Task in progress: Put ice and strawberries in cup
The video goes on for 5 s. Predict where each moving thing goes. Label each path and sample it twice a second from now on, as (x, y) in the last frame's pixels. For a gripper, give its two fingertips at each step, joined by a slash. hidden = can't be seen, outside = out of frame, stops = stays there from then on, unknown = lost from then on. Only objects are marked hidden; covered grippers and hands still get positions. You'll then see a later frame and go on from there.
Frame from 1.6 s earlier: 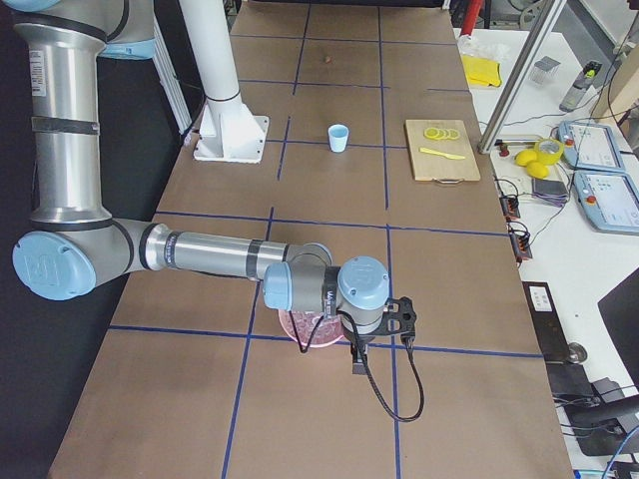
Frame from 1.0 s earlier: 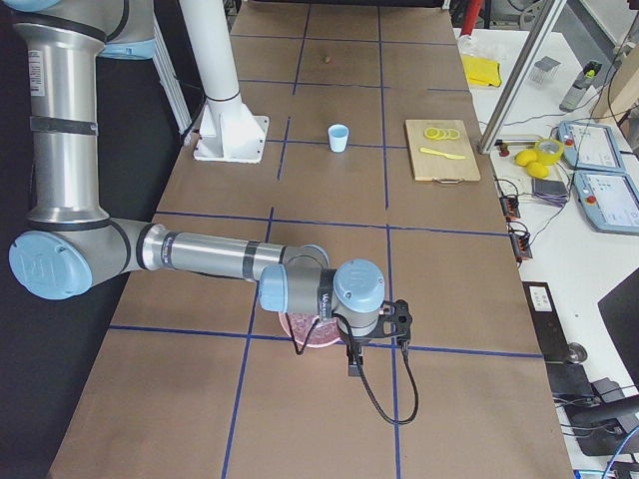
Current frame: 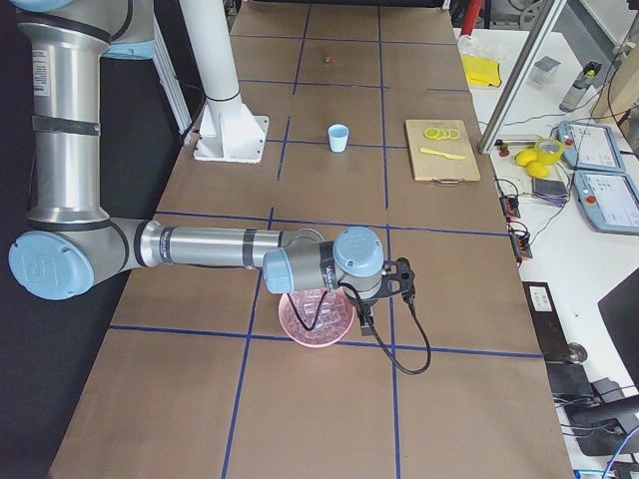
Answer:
clear ice cube: (334, 313) (334, 313) (334, 313) (334, 313) (334, 313) (334, 313) (334, 313) (334, 313) (336, 308) (337, 303) (357, 260)
robot's right gripper: (361, 290)/(367, 325) (346, 288)/(356, 320) (335, 291)/(345, 316) (329, 290)/(339, 312) (324, 290)/(334, 310) (323, 296)/(332, 313) (322, 298)/(330, 314) (321, 300)/(329, 316) (323, 303)/(328, 313) (327, 296)/(331, 304) (342, 264)/(347, 273)

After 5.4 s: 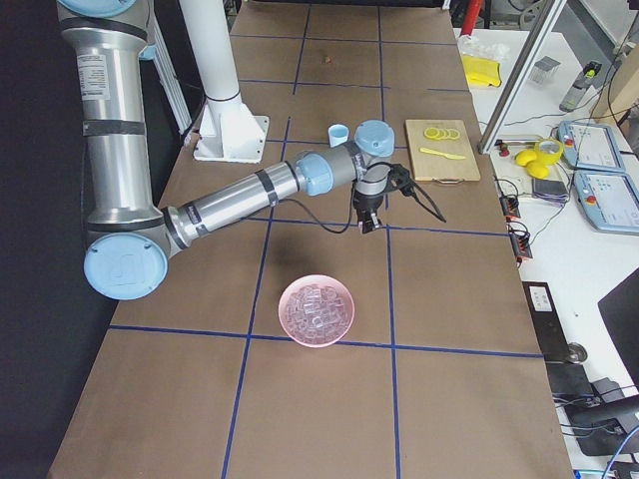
clear ice cube: (372, 228) (361, 189) (350, 151) hidden hidden hidden hidden hidden hidden hidden hidden
robot's right gripper: (362, 221)/(366, 229) (362, 164)/(364, 171) (347, 137)/(348, 143) (337, 130)/(338, 135) (336, 125)/(337, 130) (335, 125)/(336, 130) (336, 118)/(338, 132) (344, 120)/(346, 137) (344, 144)/(349, 163) (340, 187)/(350, 208) (334, 238)/(350, 261)

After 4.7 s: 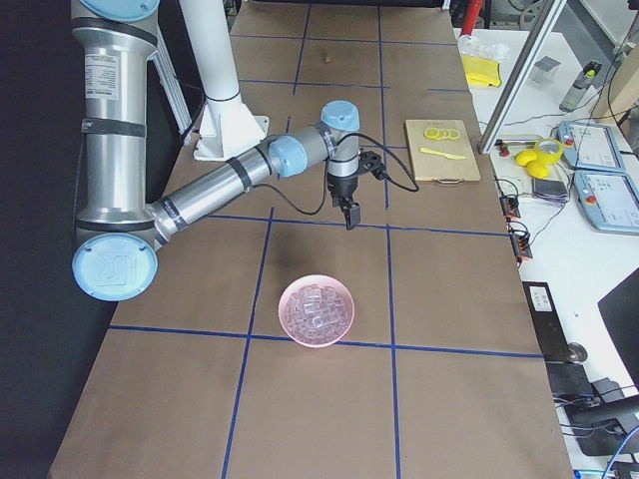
robot's right gripper: (337, 208)/(350, 229) (334, 248)/(351, 272) (328, 273)/(347, 296) (318, 299)/(336, 322) (318, 307)/(332, 326) (318, 310)/(330, 327) (317, 313)/(329, 330) (315, 314)/(327, 331) (314, 314)/(325, 330) (312, 316)/(323, 332) (312, 320)/(321, 334)

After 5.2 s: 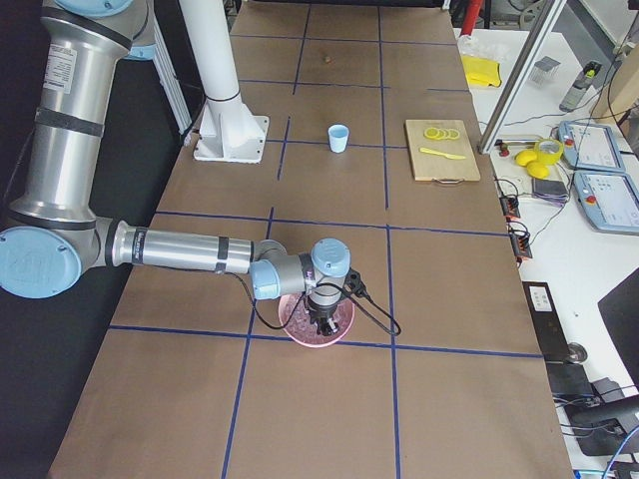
clear ice cube: (329, 330) (335, 319) (343, 268) (351, 211) (359, 155) (350, 138) (339, 126) (338, 128) hidden hidden hidden
robot's right gripper: (313, 320)/(321, 332) (319, 313)/(324, 321) (335, 268)/(340, 275) (365, 204)/(370, 211) (357, 149)/(359, 156) (338, 126)/(339, 131) (336, 123)/(336, 128) (336, 124)/(336, 129) (337, 116)/(338, 129) (338, 123)/(340, 140) (336, 160)/(341, 180)

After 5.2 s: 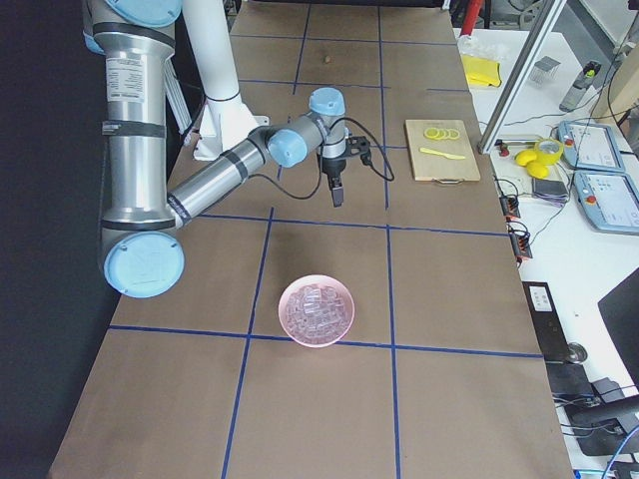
clear ice cube: (315, 318) (315, 318) (315, 318) (315, 318) (315, 318) (315, 318) (315, 318) (315, 318) (316, 311) (322, 285) (328, 258)
robot's right gripper: (333, 183)/(338, 204) (323, 233)/(328, 259) (318, 263)/(323, 290) (315, 277)/(320, 303) (312, 288)/(317, 311) (309, 290)/(315, 312) (306, 297)/(312, 318) (304, 301)/(310, 321) (304, 302)/(310, 319) (306, 305)/(309, 313) (311, 273)/(313, 280)

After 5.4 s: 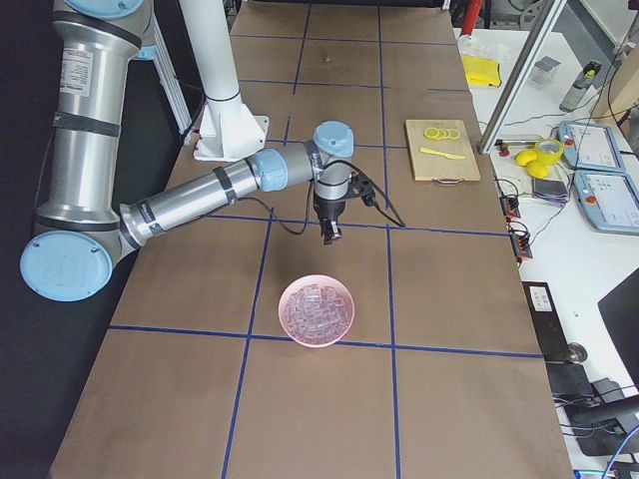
clear ice cube: (332, 239) (344, 190) (355, 145) hidden hidden hidden hidden hidden hidden hidden hidden
robot's left gripper: outside outside outside outside outside outside outside (363, 1)/(362, 9) (351, 17)/(351, 26) (342, 33)/(343, 43) (333, 44)/(334, 53)
robot's right gripper: (327, 234)/(329, 241) (349, 181)/(351, 187) (351, 139)/(351, 144) (342, 123)/(342, 127) (338, 125)/(338, 129) (337, 122)/(337, 131) (346, 112)/(346, 127) (365, 120)/(365, 138) (379, 150)/(383, 171) (380, 175)/(388, 199) (379, 179)/(387, 202)

